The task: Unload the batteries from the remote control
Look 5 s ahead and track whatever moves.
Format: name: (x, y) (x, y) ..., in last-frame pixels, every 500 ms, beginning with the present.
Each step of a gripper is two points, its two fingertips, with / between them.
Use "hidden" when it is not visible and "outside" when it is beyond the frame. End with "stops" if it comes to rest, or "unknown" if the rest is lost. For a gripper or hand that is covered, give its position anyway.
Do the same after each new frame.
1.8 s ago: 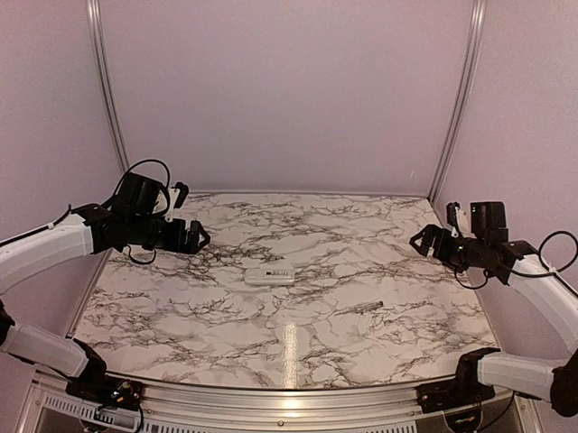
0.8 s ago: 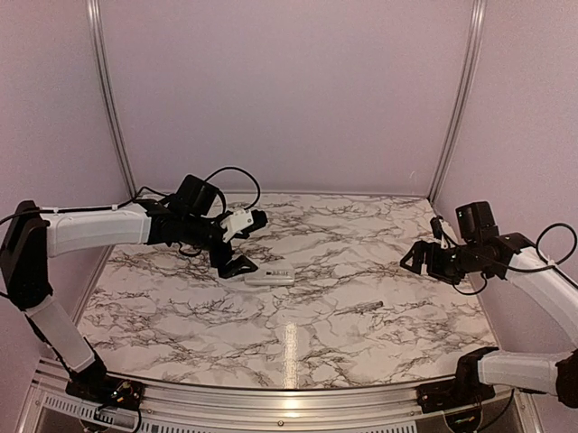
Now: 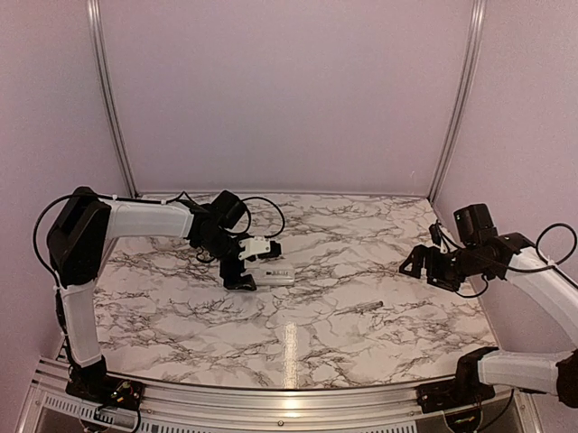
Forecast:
white remote control: (269, 276) (269, 276) (269, 276) (272, 277) (274, 277) (281, 274) (298, 272) (322, 269) (336, 269) (340, 270) (343, 271)
white battery cover with label: (279, 272) (279, 272) (279, 272) (281, 273) (283, 273) (288, 269) (304, 266) (328, 263) (342, 262) (346, 263) (348, 264)
robot's left gripper: (253, 260)/(254, 289) (258, 260)/(259, 286) (258, 268)/(259, 291) (260, 273)/(260, 290) (261, 275)/(262, 289) (265, 268)/(266, 283) (279, 266)/(281, 283) (304, 266)/(306, 284) (317, 264)/(320, 283) (322, 267)/(325, 287) (324, 267)/(327, 286)
robot's right gripper: (400, 269)/(427, 280) (396, 269)/(423, 281) (393, 271)/(419, 283) (388, 270)/(415, 282) (388, 268)/(414, 281) (390, 260)/(416, 275) (380, 241)/(398, 260) (373, 242)/(386, 262) (355, 249)/(364, 267) (355, 253)/(361, 266) (357, 259)/(359, 264)

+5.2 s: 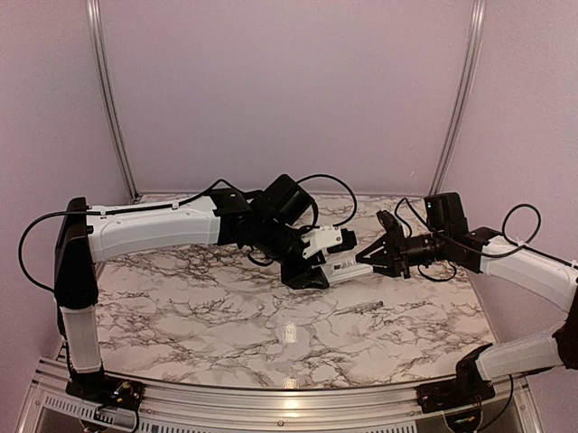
white remote control: (344, 272) (345, 271) (345, 265) (344, 250) (344, 226) (345, 207) (337, 207) (321, 213) stops
white battery cover with label: (349, 264) (350, 263) (353, 259) (354, 245) (355, 223) (358, 205) (348, 203) (333, 209) stops
robot's left gripper: (324, 267)/(327, 287) (315, 259)/(322, 297) (276, 214)/(302, 246) (229, 183)/(260, 191) (246, 207)/(267, 198) (262, 210)/(271, 193) (287, 214)/(290, 196) (298, 216)/(300, 199) (302, 221)/(304, 208) (306, 219)/(307, 210) (307, 217)/(307, 211)
robot's right gripper: (357, 259)/(359, 264) (359, 257)/(361, 261) (361, 253)/(363, 257) (361, 244)/(363, 249) (365, 218)/(365, 222) (369, 201)/(368, 206) (359, 201)/(358, 206) (342, 207)/(341, 212) (340, 205)/(339, 211) stops

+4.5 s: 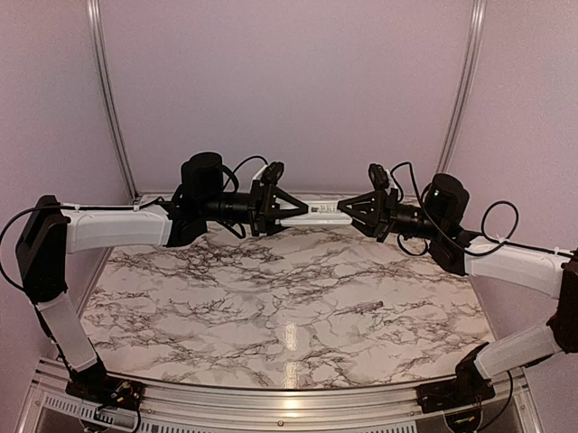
white remote control: (316, 213) (316, 213) (314, 214) (302, 220) (292, 230) (290, 239) (288, 248) (289, 244) (302, 232) (312, 226) (314, 226)
white battery cover with label: (328, 208) (328, 208) (326, 210) (315, 217) (306, 228) (305, 237) (303, 245) (304, 241) (316, 229) (326, 223) (328, 222)
robot's left gripper: (306, 219)/(307, 210) (307, 217)/(307, 211) (305, 221)/(306, 216) (293, 219)/(295, 215) (275, 242)/(279, 238) (274, 252)/(279, 249) (282, 255)/(287, 252) (278, 250)/(284, 247) (296, 238)/(301, 234) (307, 225)/(311, 220) (308, 228)/(312, 223)
robot's right gripper: (339, 205)/(338, 210) (339, 204)/(337, 210) (335, 199)/(336, 214) (337, 190)/(345, 204) (341, 185)/(353, 199) (338, 177)/(356, 195) (338, 180)/(355, 199) (340, 196)/(356, 218) (340, 191)/(353, 210) (340, 187)/(352, 205) (336, 191)/(350, 208)

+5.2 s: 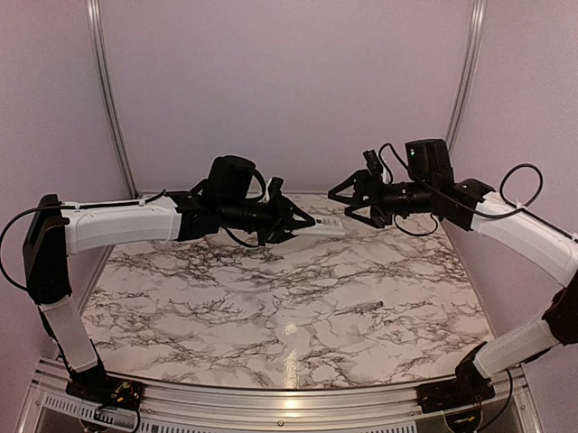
robot's right gripper: (329, 195)/(345, 212) (322, 202)/(340, 218) (323, 204)/(341, 219) (324, 205)/(342, 219) (323, 205)/(342, 219) (322, 206)/(341, 220) (320, 206)/(338, 220) (320, 208)/(337, 223) stops

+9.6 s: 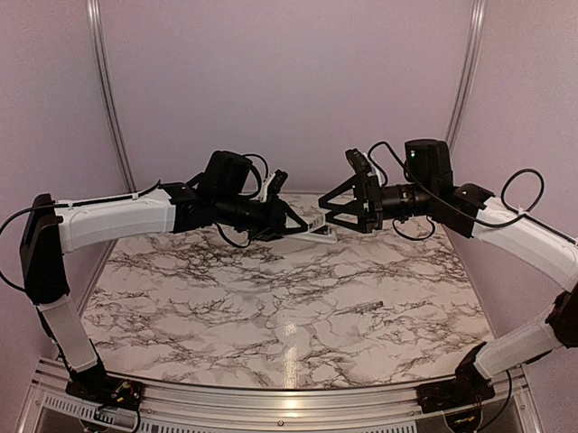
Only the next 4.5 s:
white remote control: (306, 231) (306, 231) (305, 229) (306, 229) (299, 248) (292, 271) (290, 293) (286, 296) (282, 301) (280, 303)
robot's left gripper: (302, 231)/(307, 229) (302, 230)/(307, 228) (300, 229)/(305, 227) (302, 230)/(307, 228) (293, 245)/(298, 244) (285, 272)/(290, 270) (285, 292)/(291, 290) (279, 295)/(287, 291) (264, 301)/(283, 294) (251, 300)/(278, 294)
robot's right gripper: (320, 204)/(327, 218) (319, 203)/(325, 217) (318, 211)/(326, 225) (316, 221)/(326, 234) (320, 228)/(337, 238) (336, 246)/(359, 249) (339, 248)/(362, 250) stops

